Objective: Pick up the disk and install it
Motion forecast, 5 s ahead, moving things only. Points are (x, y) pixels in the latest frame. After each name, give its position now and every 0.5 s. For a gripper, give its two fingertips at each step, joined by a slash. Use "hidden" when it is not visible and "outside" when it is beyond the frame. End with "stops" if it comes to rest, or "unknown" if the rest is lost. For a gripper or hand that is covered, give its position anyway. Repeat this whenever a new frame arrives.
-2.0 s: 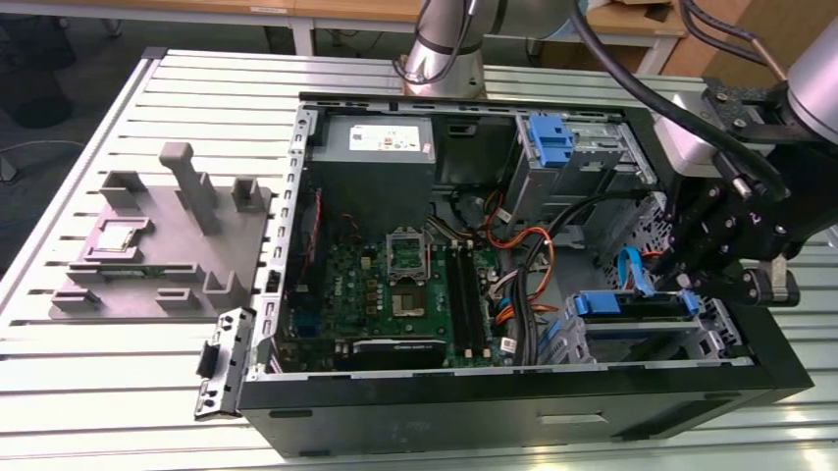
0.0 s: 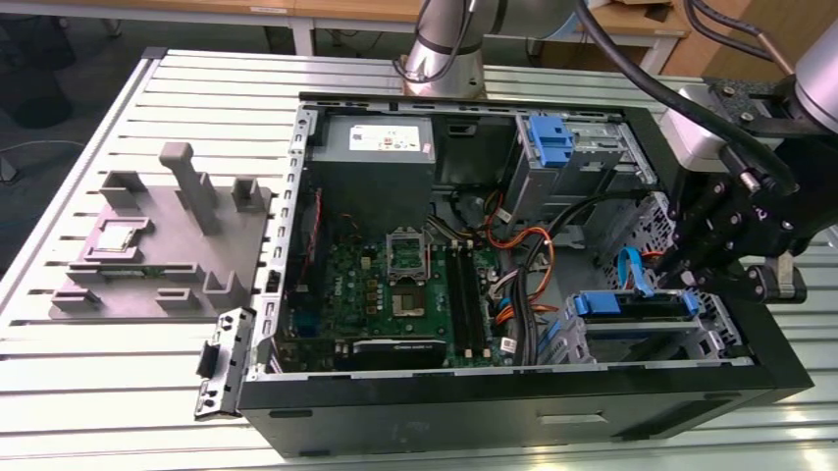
gripper: (673, 268)/(679, 283) (675, 268)/(681, 283) (676, 268)/(682, 283) (676, 268)/(682, 283) (674, 266)/(680, 280) (672, 260)/(677, 274) (670, 254)/(675, 267) (671, 250)/(677, 263) (676, 248)/(682, 262) stops

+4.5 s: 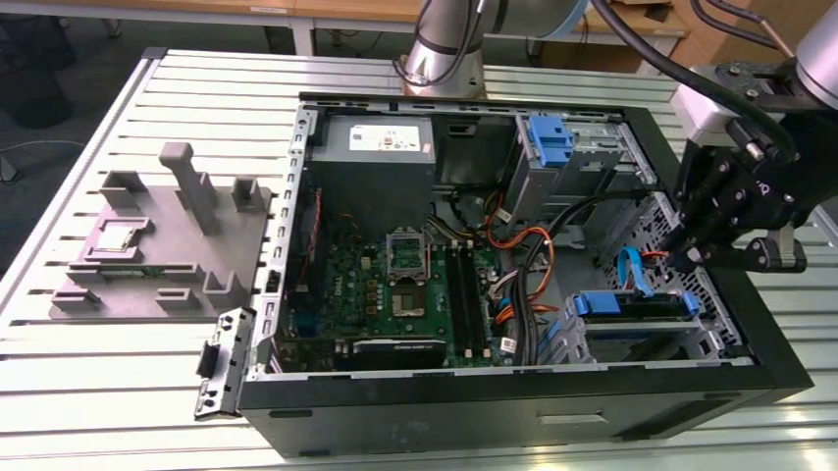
gripper: (680, 248)/(685, 261) (682, 247)/(688, 260) (682, 247)/(688, 261) (679, 240)/(692, 268) (678, 235)/(695, 272) (682, 236)/(699, 273) (688, 236)/(705, 273) stops

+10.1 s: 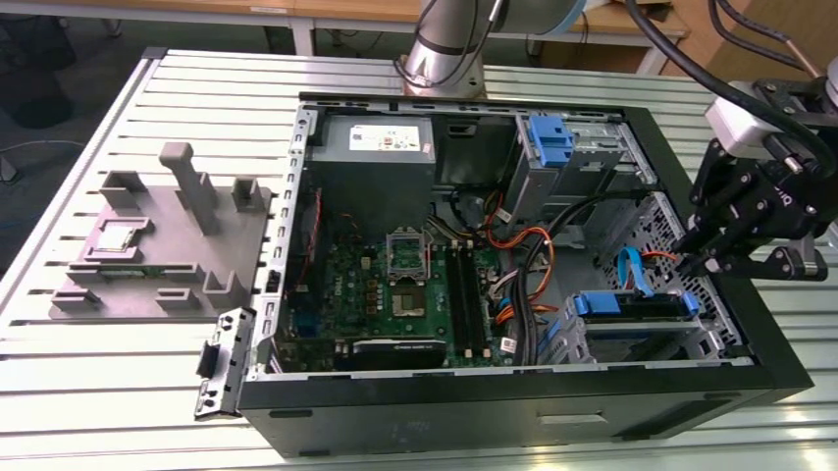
gripper: (693, 249)/(702, 270) (693, 250)/(702, 269) (695, 253)/(700, 266) (696, 256)/(699, 262) (694, 256)/(696, 262) (689, 259)/(692, 264) (691, 265)/(694, 271) (692, 272)/(695, 278) stops

